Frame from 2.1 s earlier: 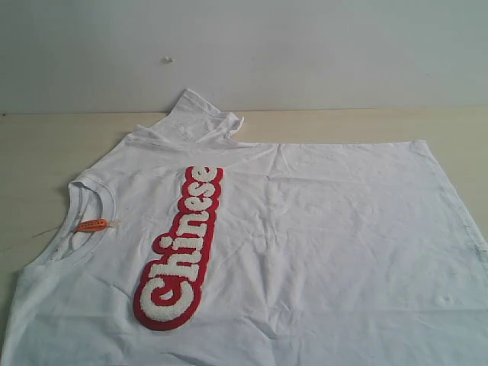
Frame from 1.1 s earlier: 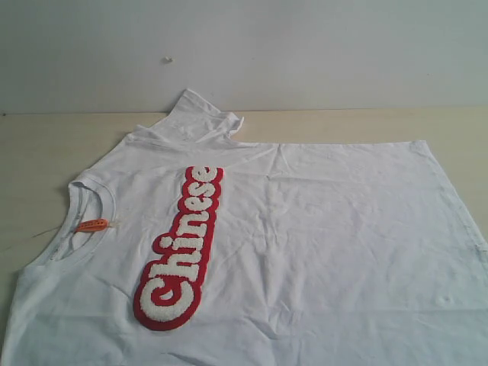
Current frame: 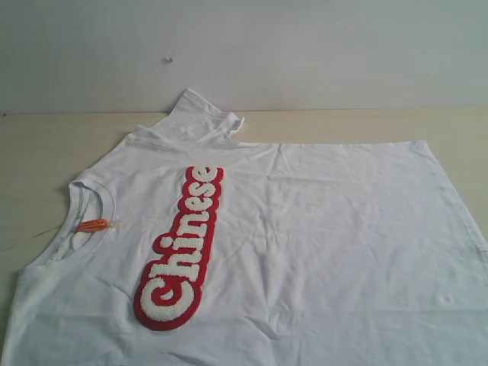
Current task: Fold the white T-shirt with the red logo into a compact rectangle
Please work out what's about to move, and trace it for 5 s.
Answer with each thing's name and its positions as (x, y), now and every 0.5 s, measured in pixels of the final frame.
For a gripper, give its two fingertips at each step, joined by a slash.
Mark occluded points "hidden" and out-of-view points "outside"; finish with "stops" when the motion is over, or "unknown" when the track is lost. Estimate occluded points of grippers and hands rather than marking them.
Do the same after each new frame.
robot's left gripper: outside outside outside (97, 172)/(98, 172) (85, 190)/(83, 224) (96, 204)/(89, 247) (106, 206)/(101, 247) (112, 215)/(105, 256) (110, 209)/(101, 248) (107, 202)/(93, 240) (107, 215)/(94, 249)
robot's right gripper: outside outside (474, 61)/(474, 61) (406, 118)/(406, 118) (414, 206)/(414, 192) (410, 224)/(410, 181) (396, 229)/(396, 184) (436, 253)/(416, 198) (453, 269)/(431, 216) (454, 263)/(435, 209) (446, 268)/(429, 216)

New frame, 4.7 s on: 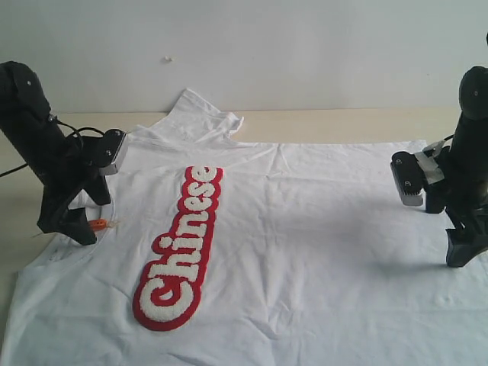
white T-shirt with red logo: (246, 244) (247, 245) (245, 247) (232, 222) (210, 174) (206, 170) (206, 204) (214, 234) (225, 240) (226, 237) (227, 236)
robot's left gripper: (107, 205)/(92, 243) (105, 227)/(100, 239) (117, 227)/(117, 230) (31, 134)/(31, 138) outside outside outside outside (24, 162)/(24, 166) (75, 183)/(75, 186) (79, 170)/(83, 186)
robot's right gripper: (450, 268)/(431, 215) (440, 270)/(426, 219) (425, 234)/(425, 232) (429, 165)/(430, 162) (479, 100)/(479, 96) outside outside outside (465, 185)/(465, 182) (430, 177)/(430, 175) (416, 175)/(423, 155)

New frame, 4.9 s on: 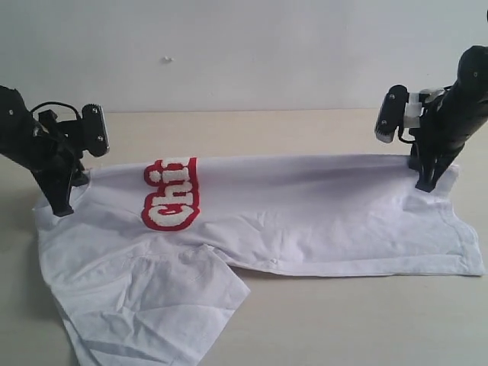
white T-shirt with red logo: (227, 235) (227, 239) (227, 236) (222, 232) (221, 231) (221, 231) (221, 231) (221, 231) (222, 231) (233, 225) (247, 208)
robot's left gripper: (81, 176)/(83, 184) (72, 151)/(86, 186) (77, 167)/(86, 188) (68, 166)/(78, 186) (49, 143)/(82, 181) (3, 112)/(51, 140) outside/(49, 174) (17, 262)/(74, 236) (53, 303)/(110, 274) (108, 305)/(111, 304) (113, 152)/(114, 150)
robot's right gripper: (418, 168)/(421, 158) (414, 194)/(430, 149) (408, 174)/(435, 133) (442, 169)/(481, 136) (425, 171)/(463, 142) (427, 184)/(463, 156) (437, 169)/(482, 155) (407, 164)/(451, 163) (403, 167)/(447, 168) (401, 167)/(444, 169) (399, 168)/(442, 171)

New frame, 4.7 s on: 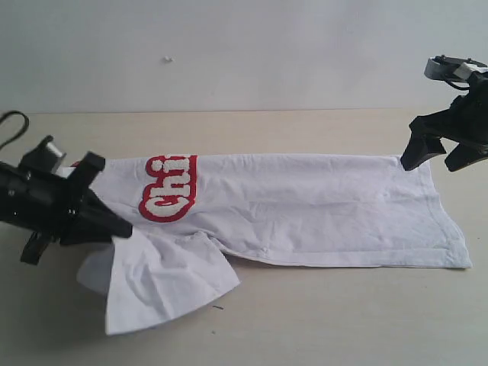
white T-shirt with red logo: (240, 221) (252, 200) (246, 208) (242, 213) (233, 217) (227, 221) stops
robot's left gripper: (129, 246)/(131, 244) (107, 152)/(107, 149) (116, 210)/(117, 208) (77, 254)/(99, 233) (59, 282)/(90, 257) (47, 301)/(78, 277) (58, 337)/(96, 303) (63, 319)/(97, 287) (50, 323)/(86, 293) (60, 309)/(90, 282) (90, 319)/(112, 301)
robot's right gripper: (401, 167)/(444, 169) (396, 169)/(439, 172) (374, 194)/(404, 190) (385, 196)/(385, 196) (383, 195)/(383, 195) (364, 190)/(364, 190) (360, 188)/(360, 188) stops

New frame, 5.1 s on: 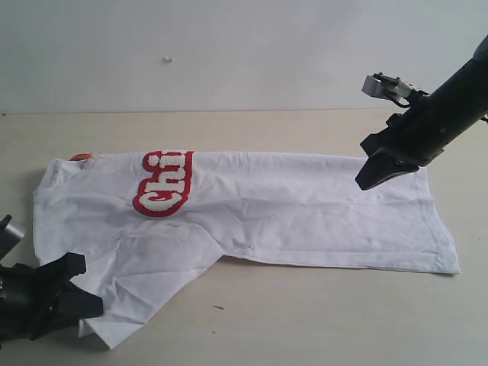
white T-shirt with red logo: (227, 221) (250, 210) (233, 204) stops
robot's left gripper: (100, 313)/(106, 307) (120, 208)/(121, 205) (84, 171)/(85, 167) (99, 183)/(101, 167) (61, 166)/(63, 152) (73, 173)/(80, 160) (138, 206)/(157, 187) (142, 192)/(142, 192) (129, 179)/(129, 179) (140, 198)/(140, 198) (151, 209)/(152, 209)
robot's right gripper: (357, 186)/(357, 186) (357, 186)/(357, 186) (359, 194)/(359, 194) (347, 222)/(348, 222) (336, 233)/(337, 233) stops

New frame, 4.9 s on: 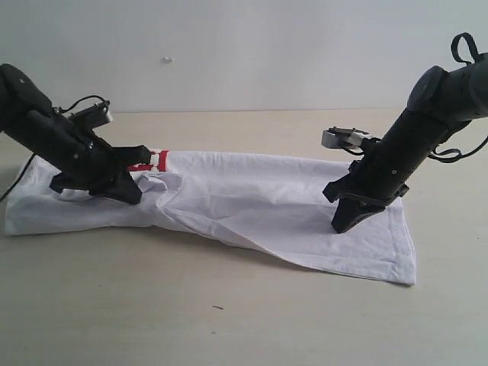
robot's left gripper: (140, 201)/(141, 200) (149, 186)/(150, 186) (137, 150)/(137, 150) (111, 176)/(112, 176) (119, 195)/(119, 195) (108, 161)/(109, 161) (11, 146)/(12, 146) outside/(28, 168) (9, 204)/(48, 190) (48, 208)/(78, 190) (79, 209)/(84, 206)
robot's right gripper: (335, 235)/(335, 235) (335, 235)/(335, 235) (334, 235)/(335, 235) (334, 235)/(334, 235) (334, 235)/(334, 235) (334, 235)/(334, 235) (337, 230)/(337, 229) (343, 198)/(343, 198) stops

